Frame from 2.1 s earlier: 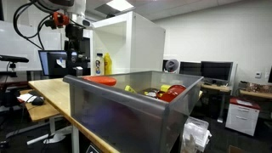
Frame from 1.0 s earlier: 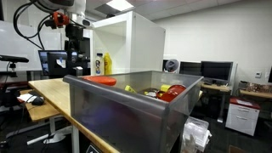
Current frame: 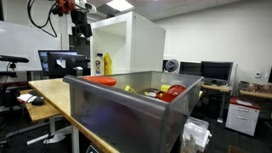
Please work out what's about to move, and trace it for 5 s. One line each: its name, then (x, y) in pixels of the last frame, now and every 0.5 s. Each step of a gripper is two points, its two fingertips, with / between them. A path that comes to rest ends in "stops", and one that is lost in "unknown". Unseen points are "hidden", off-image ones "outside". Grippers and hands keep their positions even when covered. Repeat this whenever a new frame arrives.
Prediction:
gripper: (88, 46)/(80, 46) (93, 29)/(85, 31) (96, 21)/(88, 23) (102, 15)/(94, 18) (107, 14)/(99, 17) (109, 12)/(102, 16) (113, 13)/(106, 17) (116, 15)/(109, 18) (119, 19)/(112, 21) (121, 20)/(115, 22) (121, 20)/(115, 22)

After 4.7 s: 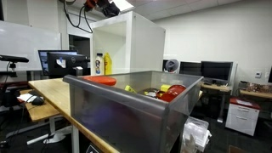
dark brown sauce bottle: (110, 17) (110, 17) (109, 16) (106, 17) (99, 23) (96, 28) (99, 32) (101, 35) (102, 39) (100, 47) (100, 53)
gripper: (121, 20)/(115, 22) (121, 20)/(115, 21) (116, 19)/(110, 20) (111, 17)/(105, 20) (107, 22)/(101, 24) (104, 30)/(98, 32) (106, 34)/(101, 36) (109, 35)/(103, 37) (108, 41)/(101, 42) (105, 51)/(98, 52) (105, 56)/(97, 57)

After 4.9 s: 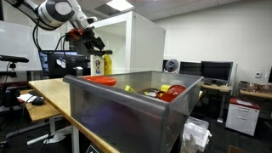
dark brown sauce bottle: (99, 52) (100, 56) (101, 59) (92, 65) (84, 71) (76, 77) (73, 85) (72, 89) stops
gripper: (104, 55)/(97, 56) (105, 58)/(98, 58) (105, 61)/(98, 62) (98, 70)/(91, 70) (87, 75)/(80, 75) (83, 81)/(75, 82) (82, 87)/(74, 87) (79, 89)/(70, 90) (76, 87)/(67, 87) (83, 82)/(71, 83) (90, 81)/(79, 82)

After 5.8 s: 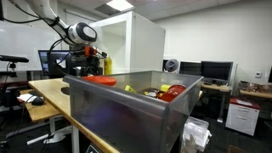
dark brown sauce bottle: (71, 90) (72, 90) (72, 90) (72, 90) hidden (98, 74) (99, 71) (101, 68) (102, 68) (102, 69) (100, 70)
gripper: (95, 85)/(84, 85) (98, 86)/(87, 85) (95, 87)/(91, 87) (96, 86)/(92, 86) (102, 77)/(98, 77) (104, 69)/(101, 69) (106, 64)/(102, 65) (107, 60)/(103, 61) (107, 59)/(103, 60) (106, 60)/(103, 60) (104, 61)/(101, 61)

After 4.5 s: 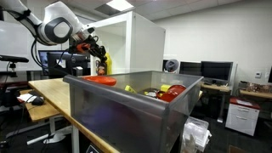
gripper: (106, 59)/(103, 60) (104, 61)/(101, 61) (103, 61)/(100, 61) (104, 61)/(97, 61) (102, 57)/(93, 57) (98, 52)/(88, 53) (91, 52)/(83, 52) (87, 61)/(84, 61) (88, 68)/(88, 68) (91, 71)/(91, 71) (91, 73)/(91, 73)

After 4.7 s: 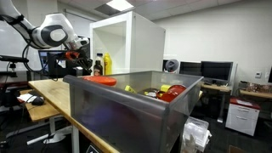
gripper: (91, 72)/(91, 72) (92, 73)/(91, 73) (95, 73)/(95, 73) (95, 74)/(95, 74) (96, 75)/(96, 75) (96, 74)/(96, 74) (97, 74)/(97, 74) stops

